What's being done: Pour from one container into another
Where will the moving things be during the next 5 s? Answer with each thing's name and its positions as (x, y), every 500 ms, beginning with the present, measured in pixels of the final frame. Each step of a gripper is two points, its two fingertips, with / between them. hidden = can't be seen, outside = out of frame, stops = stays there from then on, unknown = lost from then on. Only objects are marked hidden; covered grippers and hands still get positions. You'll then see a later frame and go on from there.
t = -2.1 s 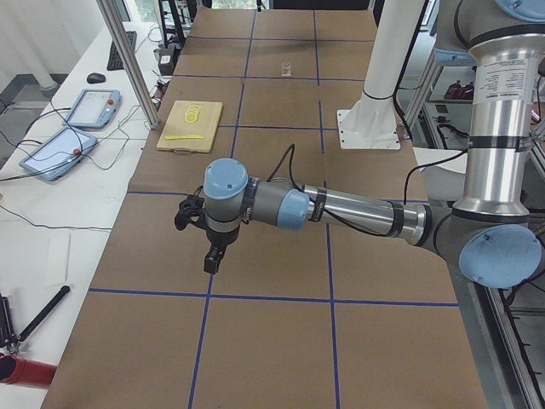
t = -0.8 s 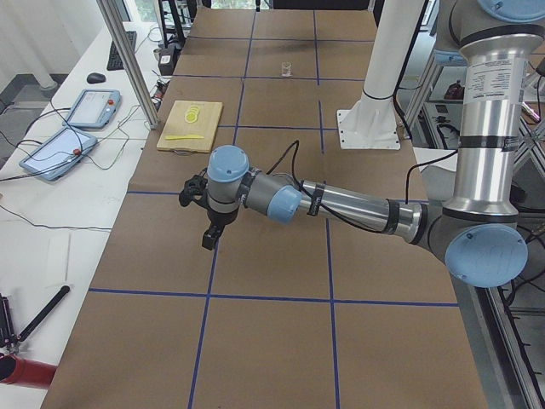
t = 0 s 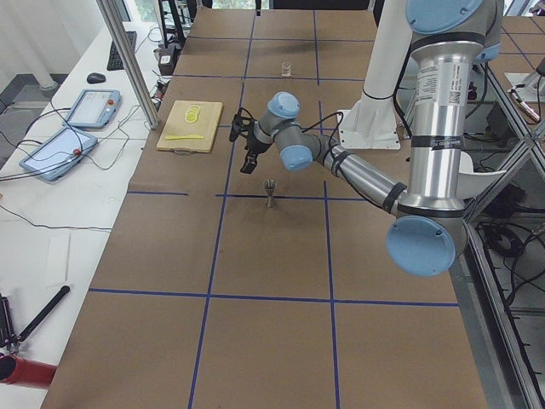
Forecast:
robot's left gripper: (243, 171)/(247, 151) (259, 169)/(257, 148) (273, 176)/(270, 155) (278, 187)/(274, 166) (281, 193)/(279, 173) (281, 198)/(279, 179) (281, 203)/(279, 185) (277, 208)/(275, 191) (273, 209)/(271, 192) (269, 206)/(268, 195) (267, 200)/(267, 194)

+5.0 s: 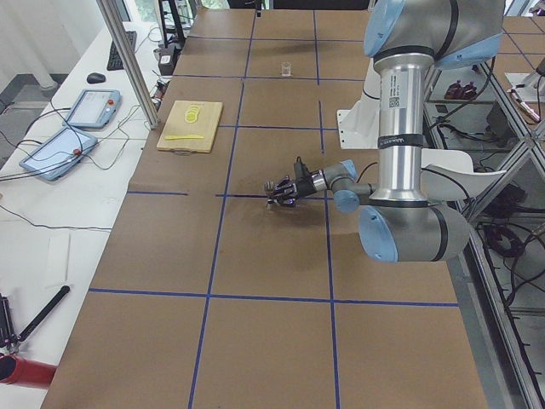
steel jigger: (270, 193) (266, 185) (265, 175) (265, 164) (267, 144) (269, 123) (270, 111) stops
robot's left gripper: (267, 201)/(267, 195) (264, 191)/(264, 187) (262, 186)/(262, 182) (262, 170)/(262, 166) (263, 142)/(264, 138) (264, 122)/(266, 119) (269, 117)/(271, 114) stops
robot's right gripper: (259, 17)/(258, 11) (260, 18)/(259, 11) (260, 18)/(259, 11) (259, 18)/(258, 11) (258, 17)/(256, 11) (259, 19)/(256, 13) (264, 30)/(260, 24) (267, 43)/(263, 36) (275, 53)/(272, 47) (278, 54)/(277, 47) (282, 58)/(282, 50)

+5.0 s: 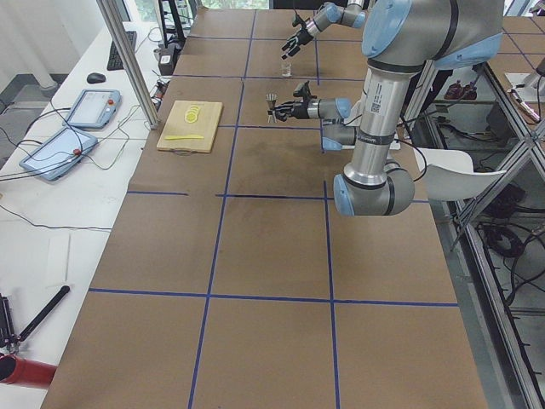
robot's right gripper: (281, 58)/(282, 50) (290, 63)/(289, 54) (291, 65)/(290, 56) (291, 69)/(290, 60) (291, 73)/(290, 63) (289, 72)/(288, 63) (287, 73)/(287, 64) (286, 73)/(286, 65) (286, 74)/(286, 65) stops

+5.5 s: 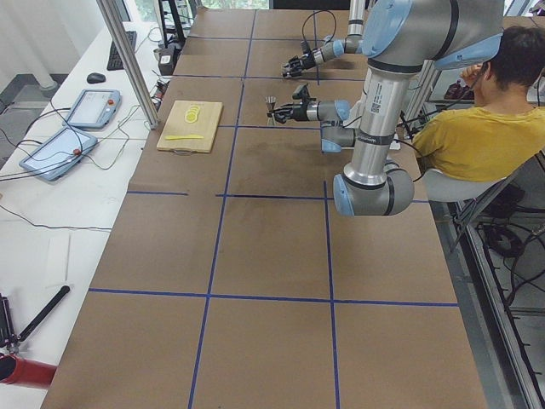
steel jigger: (271, 111) (272, 110) (274, 110) (275, 110) (276, 108) (277, 105) (278, 103) stops
small clear glass: (286, 70) (283, 70) (281, 71) (278, 72) (275, 70) stops
robot's left gripper: (268, 116)/(270, 113) (268, 115)/(270, 113) (269, 115)/(271, 113) (272, 115)/(274, 113) (274, 112)/(277, 110) (276, 108)/(278, 106) stops
robot's right gripper: (282, 75)/(282, 70) (278, 73)/(277, 68) (278, 73)/(276, 67) (274, 77)/(272, 71) (268, 74)/(266, 65) stops

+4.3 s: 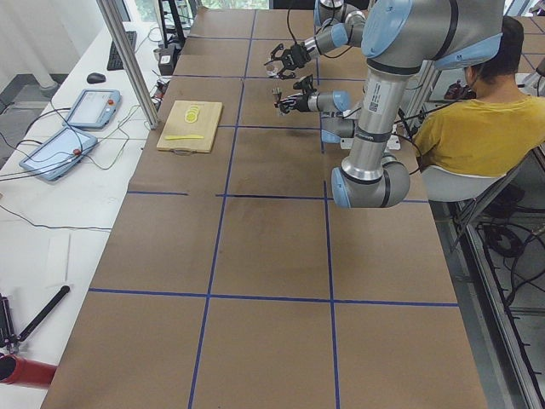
steel jigger: (278, 101) (278, 101) (278, 100) (278, 100) (277, 99) (276, 99) (274, 100) (268, 113) (262, 126) (262, 150) (265, 179)
small clear glass: (272, 69) (273, 69) (274, 69) (274, 68) (274, 68) (273, 66) (272, 64) (274, 59) (275, 54) stops
robot's left gripper: (275, 106)/(278, 104) (275, 105)/(278, 103) (275, 105)/(278, 103) (275, 105)/(278, 102) (275, 104)/(278, 102) (275, 104)/(277, 102) (272, 103)/(274, 101) (261, 111)/(263, 109) (256, 125)/(258, 122) (259, 159)/(261, 156) (261, 191)/(263, 187)
robot's right gripper: (268, 75)/(263, 64) (267, 74)/(262, 63) (267, 73)/(262, 62) (267, 72)/(262, 61) (267, 71)/(262, 61) (268, 72)/(263, 61) (268, 71)/(264, 60) (269, 63)/(267, 54) (271, 58)/(271, 51) stops

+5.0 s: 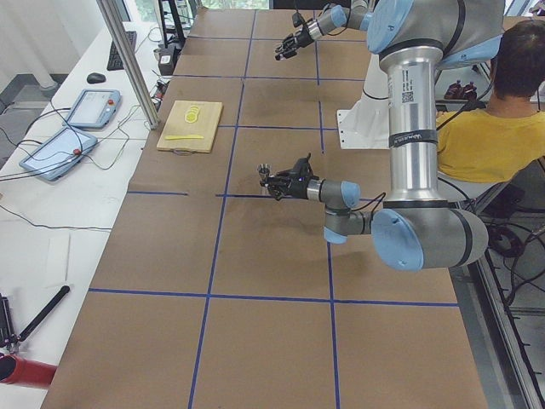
steel jigger: (265, 178) (264, 196) (265, 209) (267, 210) (267, 210) (267, 211) (268, 211) stops
robot's left gripper: (261, 190)/(263, 186) (259, 212)/(261, 208) (261, 213)/(263, 209) (264, 216)/(266, 211) (264, 215)/(266, 210) (264, 215)/(266, 211) (265, 215)/(267, 211) (266, 215)/(269, 211) (267, 215)/(270, 211) (267, 217)/(271, 209) (268, 219)/(278, 202)

